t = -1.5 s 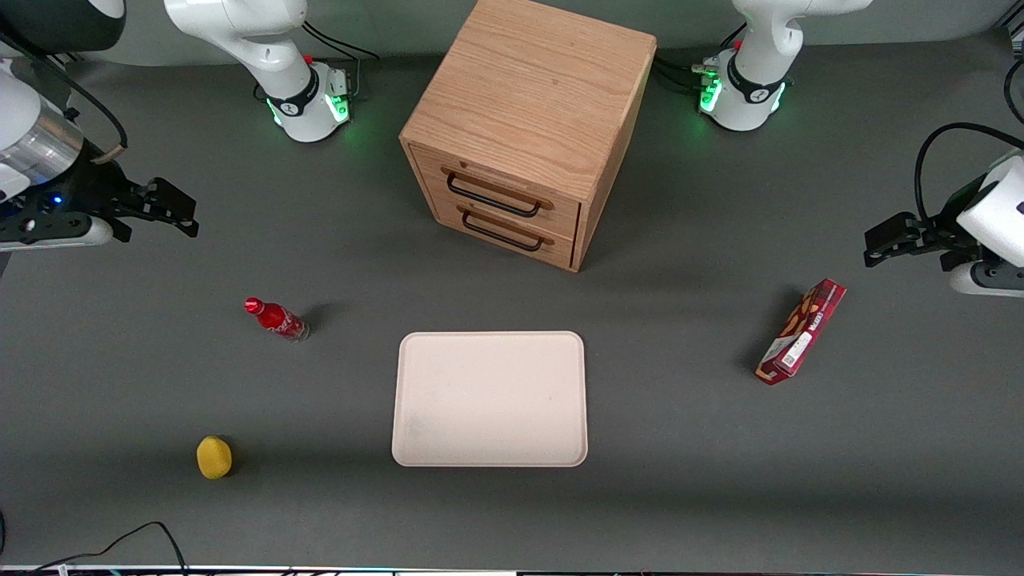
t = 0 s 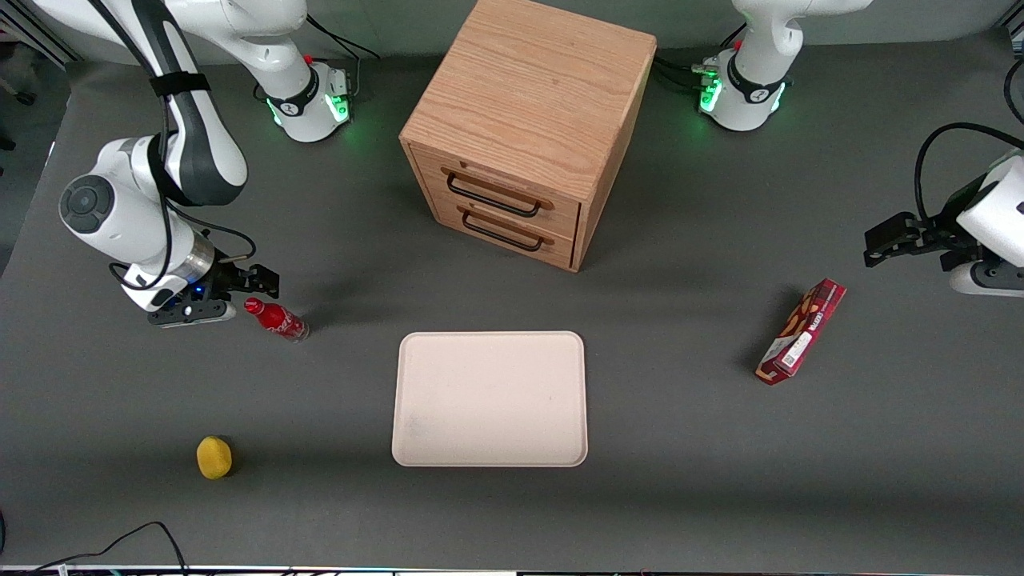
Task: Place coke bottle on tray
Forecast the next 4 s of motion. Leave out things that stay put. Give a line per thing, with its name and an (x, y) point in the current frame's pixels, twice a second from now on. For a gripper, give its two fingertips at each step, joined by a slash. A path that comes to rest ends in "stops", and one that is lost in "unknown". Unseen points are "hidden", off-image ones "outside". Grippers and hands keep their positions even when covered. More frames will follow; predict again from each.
red coke bottle: (278, 320) (248, 303) (218, 285) (188, 268) (271, 326) (359, 387) (411, 419) stops
left gripper: (269, 298)/(277, 282) (235, 281)/(237, 262) (200, 265)/(198, 242) (166, 249)/(158, 222) (256, 313)/(256, 287) (352, 380)/(359, 357) (411, 416)/(422, 396) (411, 401)/(421, 386) (405, 382)/(413, 370)

